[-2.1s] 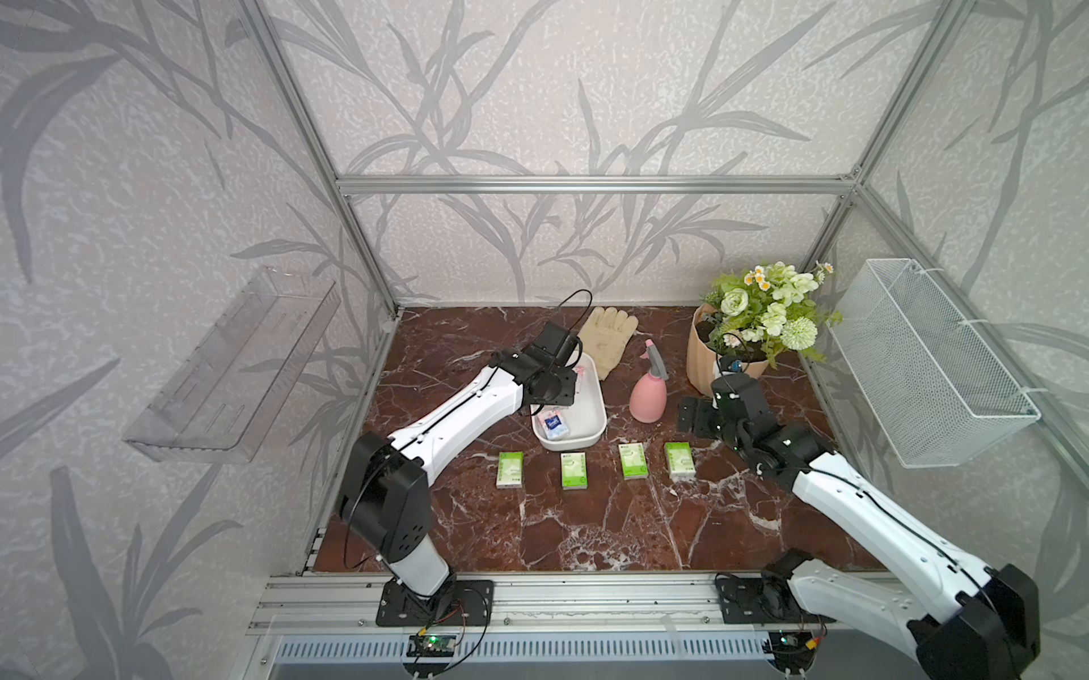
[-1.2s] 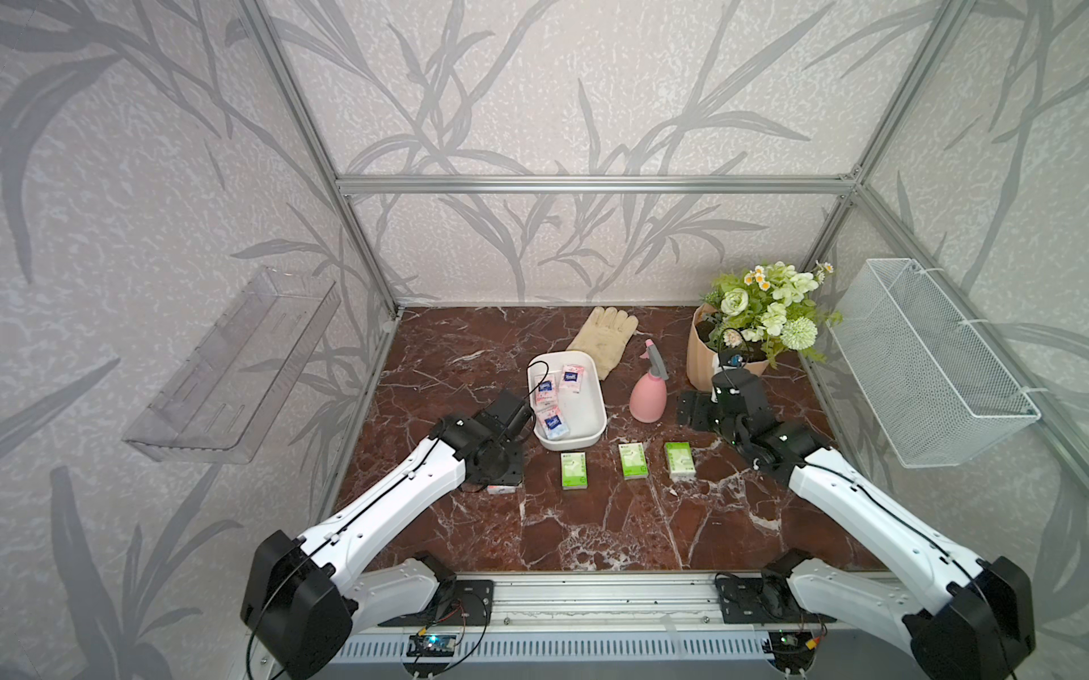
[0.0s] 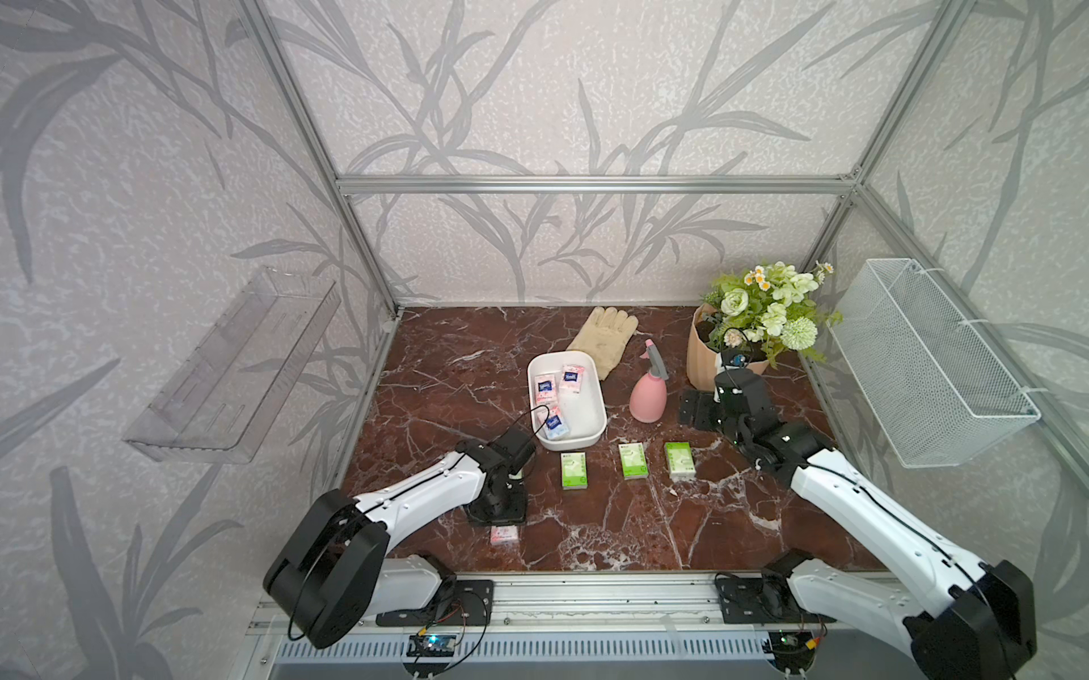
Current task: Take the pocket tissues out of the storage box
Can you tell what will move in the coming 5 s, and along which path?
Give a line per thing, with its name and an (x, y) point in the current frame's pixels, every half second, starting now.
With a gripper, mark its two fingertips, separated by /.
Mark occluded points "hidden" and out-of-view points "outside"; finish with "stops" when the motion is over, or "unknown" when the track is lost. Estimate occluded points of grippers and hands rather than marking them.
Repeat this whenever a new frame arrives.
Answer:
pink pocket tissue pack: (572, 379) (572, 379) (572, 379) hidden hidden (572, 379) (571, 380) (570, 380) (568, 381) (561, 384) (551, 440)
robot's left gripper: (490, 523)/(520, 522) (484, 465)/(530, 467) (503, 402)/(548, 410) (535, 377)/(571, 384) (556, 376)/(584, 379) (559, 368)/(585, 372) (564, 374)/(586, 377) (565, 377)/(583, 380) (565, 379)/(583, 381) (555, 382)/(574, 381) (544, 434)/(565, 432)
robot's right gripper: (683, 394)/(727, 399) (685, 394)/(729, 400) (691, 395)/(736, 401) (695, 399)/(740, 405) (697, 404)/(742, 410) (701, 404)/(746, 411) (704, 402)/(750, 410) (704, 402)/(750, 409) (703, 400)/(749, 407) (699, 399)/(744, 405) (691, 399)/(734, 403)

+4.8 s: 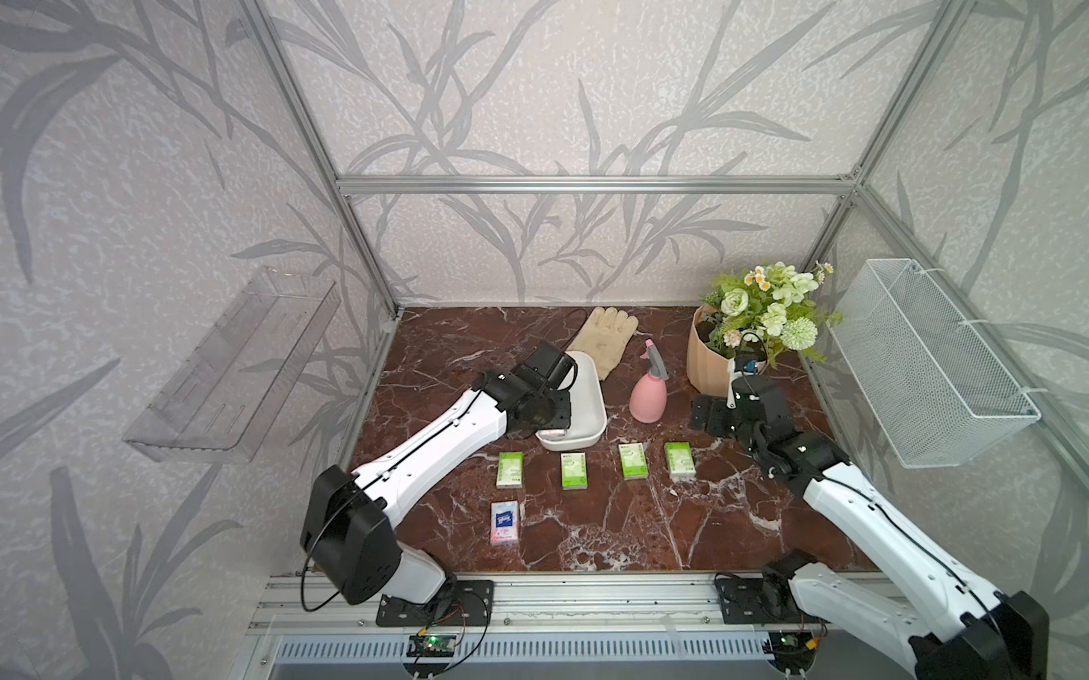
pink pocket tissue pack: (551, 420) (550, 479) (558, 510) (566, 514) stops
robot's left gripper: (545, 416)/(566, 415) (543, 474)/(563, 470) (553, 508)/(573, 504) (559, 516)/(580, 513) (556, 516)/(584, 512) (547, 476)/(587, 476) (508, 403)/(554, 404) (482, 382)/(527, 378) (477, 408)/(519, 403) (483, 418)/(524, 417) (484, 416)/(525, 418)
robot's right gripper: (694, 399)/(738, 404) (685, 398)/(728, 402) (686, 394)/(730, 398) (691, 398)/(736, 400) (692, 396)/(737, 398) (694, 392)/(739, 394) (691, 402)/(736, 405) (650, 394)/(697, 390) (580, 399)/(620, 389) (544, 402)/(576, 392) (539, 414)/(567, 405)

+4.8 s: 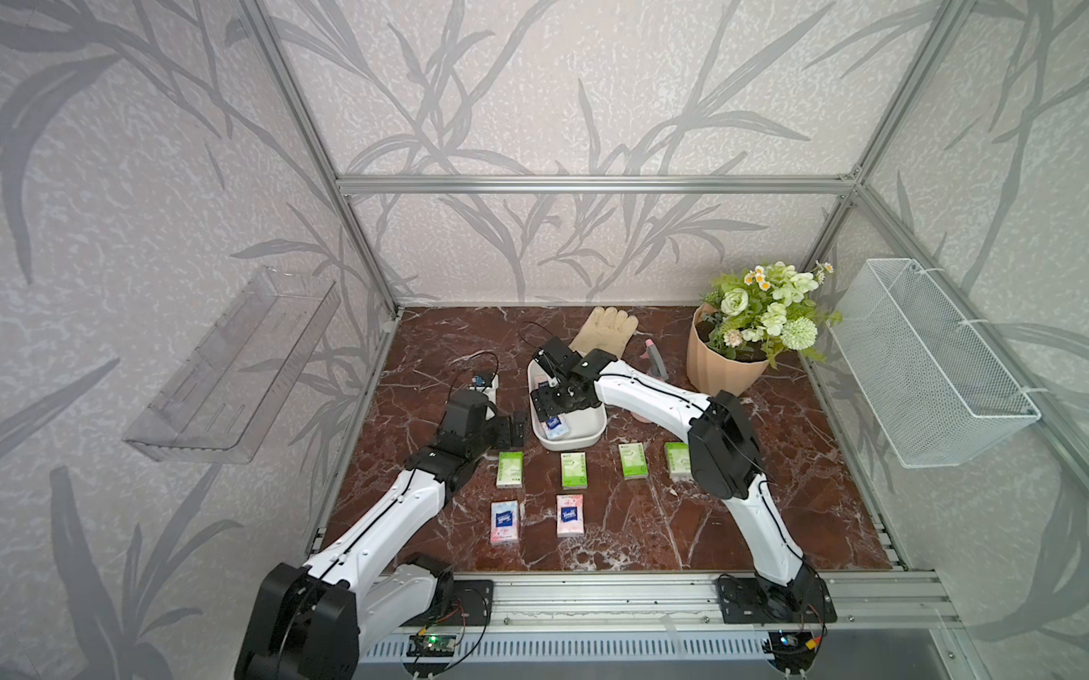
pink and blue pocket tissue pack: (553, 422) (553, 422) (556, 422) hidden hidden hidden (648, 486) (648, 501) (645, 509) stops
robot's right gripper: (536, 410)/(566, 400) (536, 423)/(566, 415) (547, 427)/(571, 418) (559, 423)/(575, 418) (566, 407)/(581, 402) (574, 399)/(589, 395) (615, 442)/(633, 442) (637, 505)/(655, 507) (627, 514)/(648, 516) (623, 513)/(657, 516) (592, 442)/(626, 444)

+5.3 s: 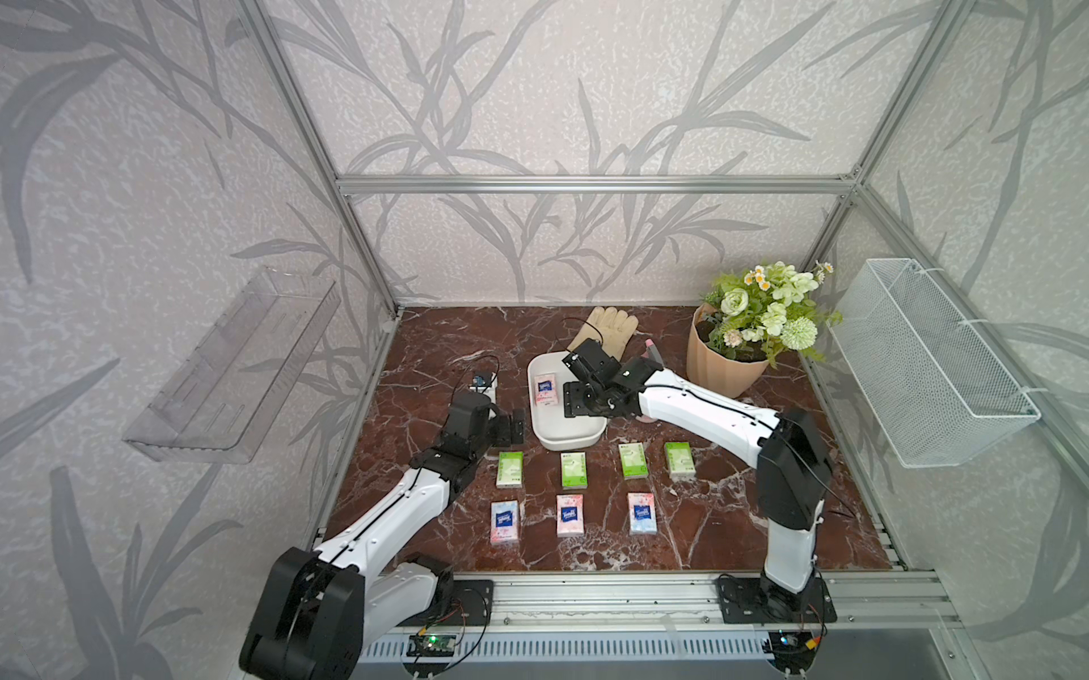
robot's right gripper: (566, 402)/(596, 402) (543, 387)/(569, 385) (530, 387)/(555, 383) (539, 391)/(564, 386) (535, 394)/(562, 385) (537, 392)/(557, 385) (544, 392)/(562, 386) (571, 401)/(592, 396) (647, 456)/(670, 453) (686, 508)/(710, 508) (679, 518)/(703, 519)

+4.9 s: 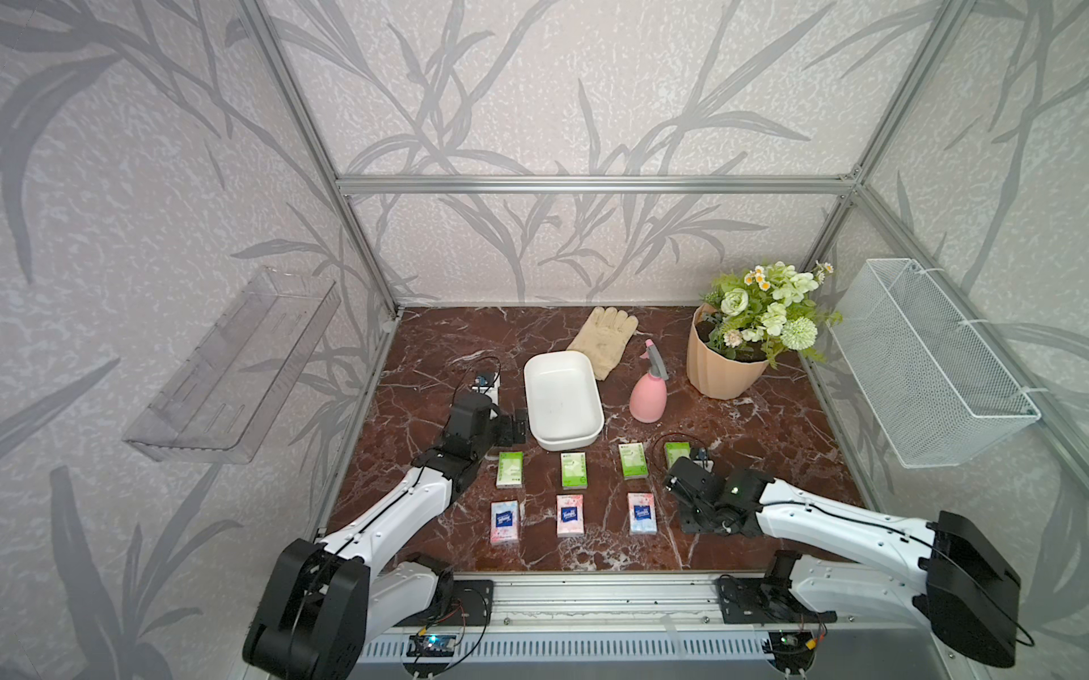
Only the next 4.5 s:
robot's left gripper: (485, 409)/(526, 412) (486, 410)/(527, 412) (485, 410)/(526, 412) (466, 403)/(509, 400) (449, 399)/(493, 392) (436, 401)/(480, 391) (425, 405)/(469, 394) (411, 416)/(455, 405) (424, 403)/(466, 396) (421, 403)/(463, 395)
robot's right gripper: (681, 518)/(705, 519) (675, 521)/(703, 521) (676, 499)/(716, 501) (701, 439)/(750, 446) (732, 411)/(781, 418) (725, 409)/(768, 414) (719, 398)/(760, 399) stops

